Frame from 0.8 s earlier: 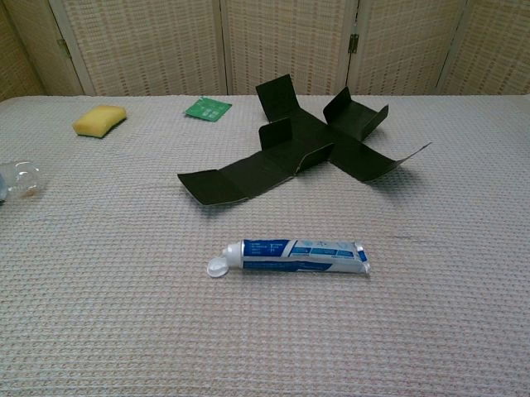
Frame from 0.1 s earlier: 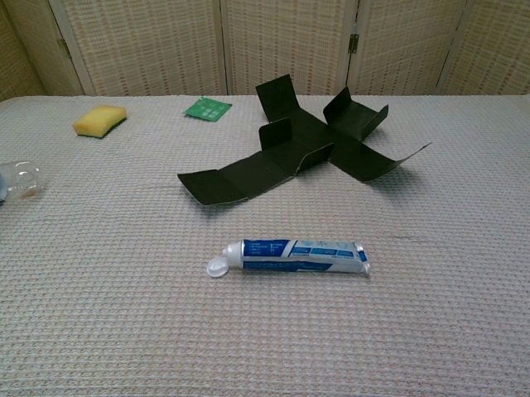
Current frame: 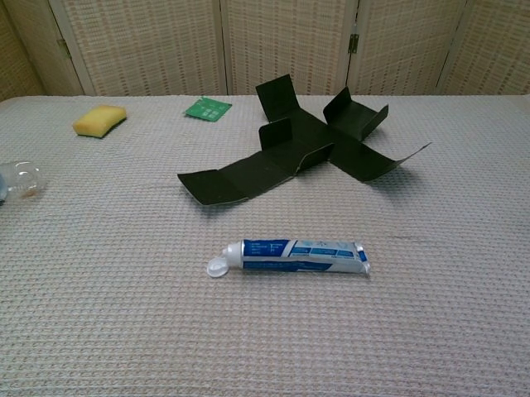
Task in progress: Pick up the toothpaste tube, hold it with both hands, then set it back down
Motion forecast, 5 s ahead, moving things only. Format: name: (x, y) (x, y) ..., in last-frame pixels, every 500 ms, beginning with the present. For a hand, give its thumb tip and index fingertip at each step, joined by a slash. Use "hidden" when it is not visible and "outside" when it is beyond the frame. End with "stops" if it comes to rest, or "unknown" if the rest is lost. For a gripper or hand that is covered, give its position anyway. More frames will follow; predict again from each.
blue and white toothpaste tube: (293, 256) (293, 256) (293, 256) (292, 256) (286, 253) (264, 218) (238, 184) (224, 186) (219, 200) (222, 215) (193, 202)
left robot hand: outside outside outside outside outside (0, 161)/(12, 30) (47, 167)/(79, 32) (113, 172)/(159, 34) (140, 169)/(184, 30) (140, 158)/(183, 18) (157, 117)/(201, 10)
right robot hand: outside outside (334, 262)/(292, 205) (297, 269)/(271, 233) (282, 263)/(270, 236) (261, 229)/(254, 194) (236, 197)/(233, 156) (222, 199)/(220, 155) (217, 214)/(214, 168) (219, 231)/(204, 176) (190, 219)/(185, 167)

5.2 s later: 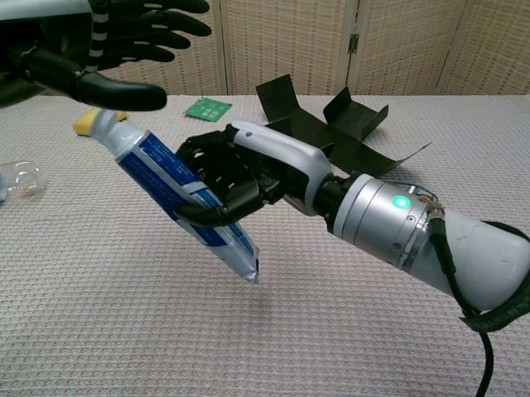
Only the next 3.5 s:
blue and white toothpaste tube: (178, 194) (168, 181) (164, 181) (166, 186) (172, 189) (221, 211) (249, 240) (243, 243)
left robot hand: (166, 98)/(210, 7) (116, 0)/(223, 15) (172, 34)/(230, 49) (179, 65)/(227, 63) (179, 68)/(228, 71) (105, 28)/(163, 39) (66, 58)/(112, 52) outside
right robot hand: (175, 212)/(177, 162) (166, 198)/(171, 149) (159, 194)/(166, 146) (157, 195)/(164, 148) (163, 197)/(167, 150) (217, 218)/(208, 176) (296, 216)/(258, 174) (450, 133)/(381, 83)

